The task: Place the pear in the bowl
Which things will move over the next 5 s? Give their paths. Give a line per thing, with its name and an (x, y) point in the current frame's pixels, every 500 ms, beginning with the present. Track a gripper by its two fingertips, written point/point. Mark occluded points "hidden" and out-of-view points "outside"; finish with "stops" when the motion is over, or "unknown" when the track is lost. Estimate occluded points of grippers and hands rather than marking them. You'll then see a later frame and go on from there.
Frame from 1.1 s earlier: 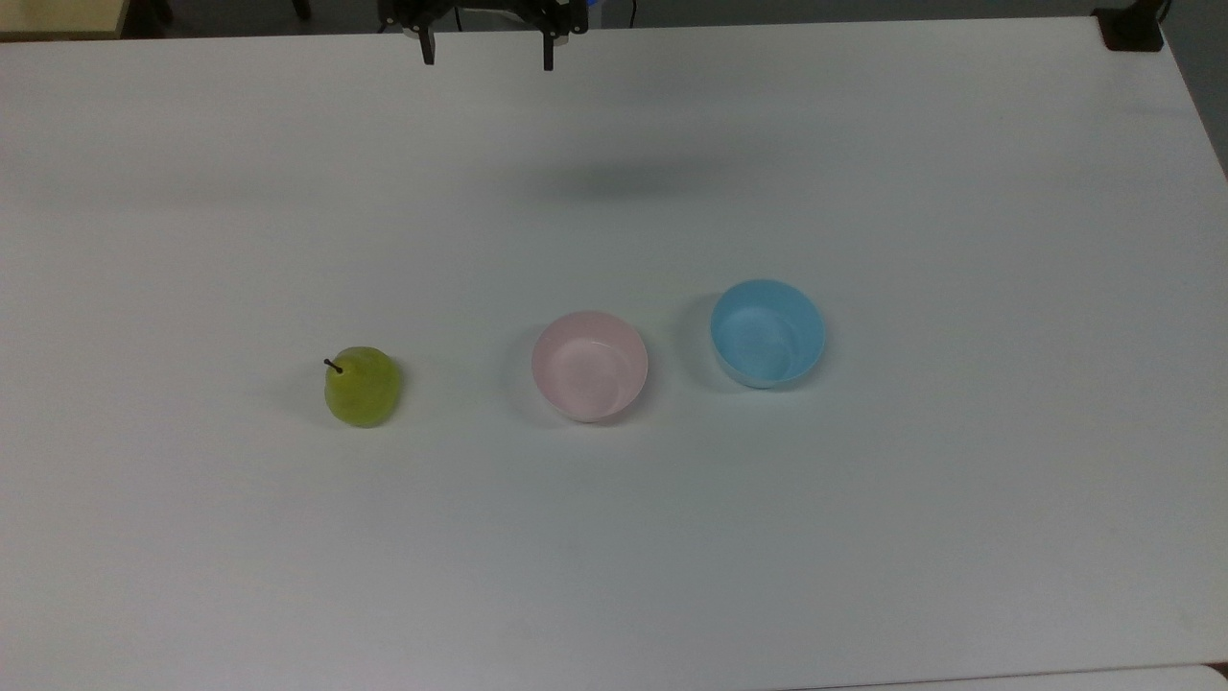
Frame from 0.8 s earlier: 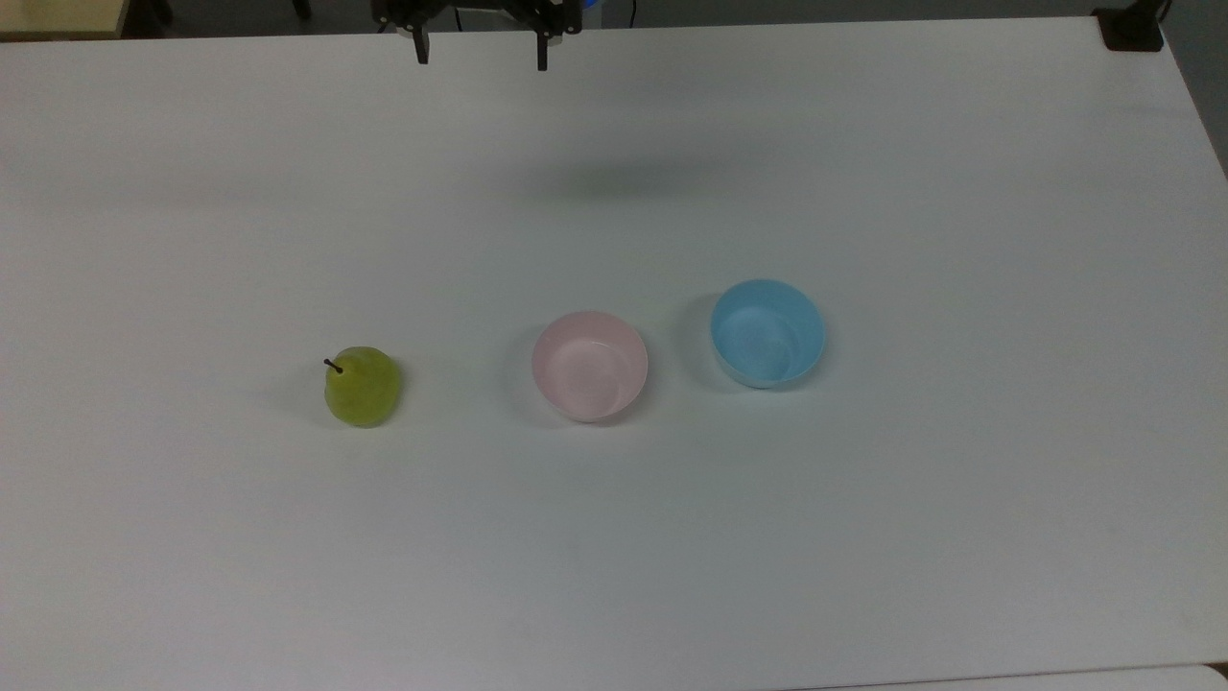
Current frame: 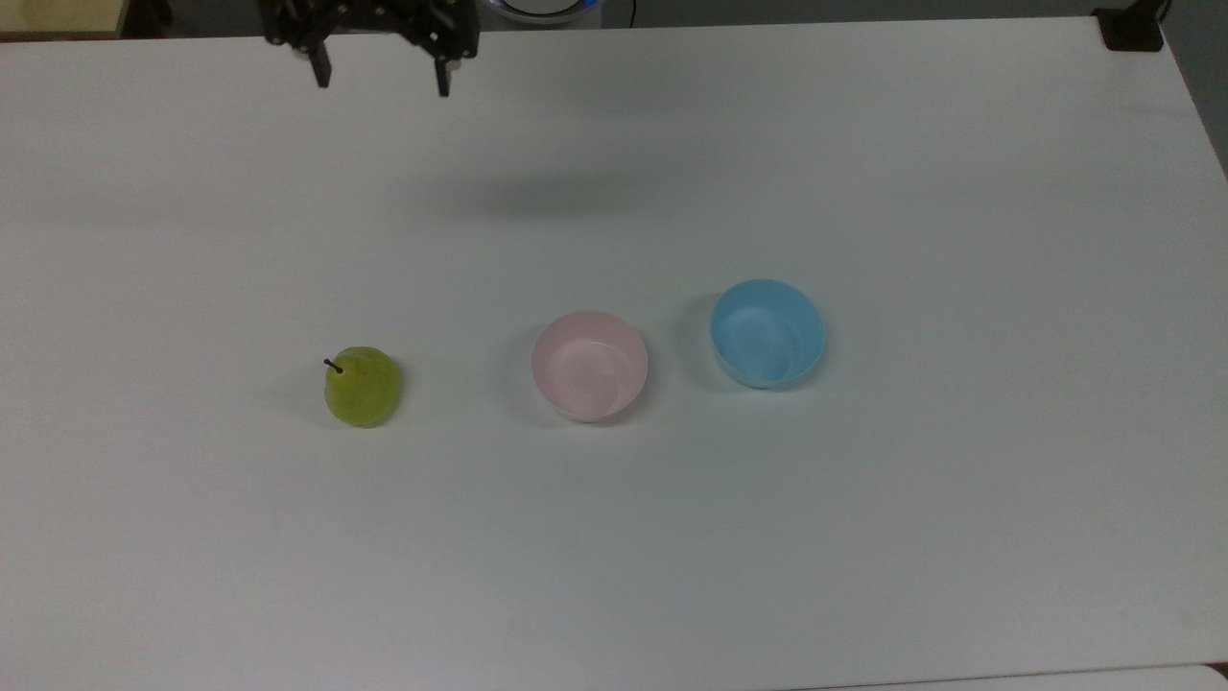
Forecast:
green pear: (363, 386) (363, 386) (363, 386) (363, 386) (364, 388) (362, 377) (404, 344) (513, 320) (573, 337) (584, 363) (587, 363)
black robot gripper: (324, 86)/(443, 96) (269, 215)/(382, 230) (283, 300)/(388, 314) (301, 353)/(400, 365) (317, 384)/(400, 392) (324, 379)/(394, 387) (366, 347)/(439, 354) (477, 324)/(548, 329) (537, 340)/(606, 344) (549, 367)/(616, 369) (542, 367)/(628, 371)

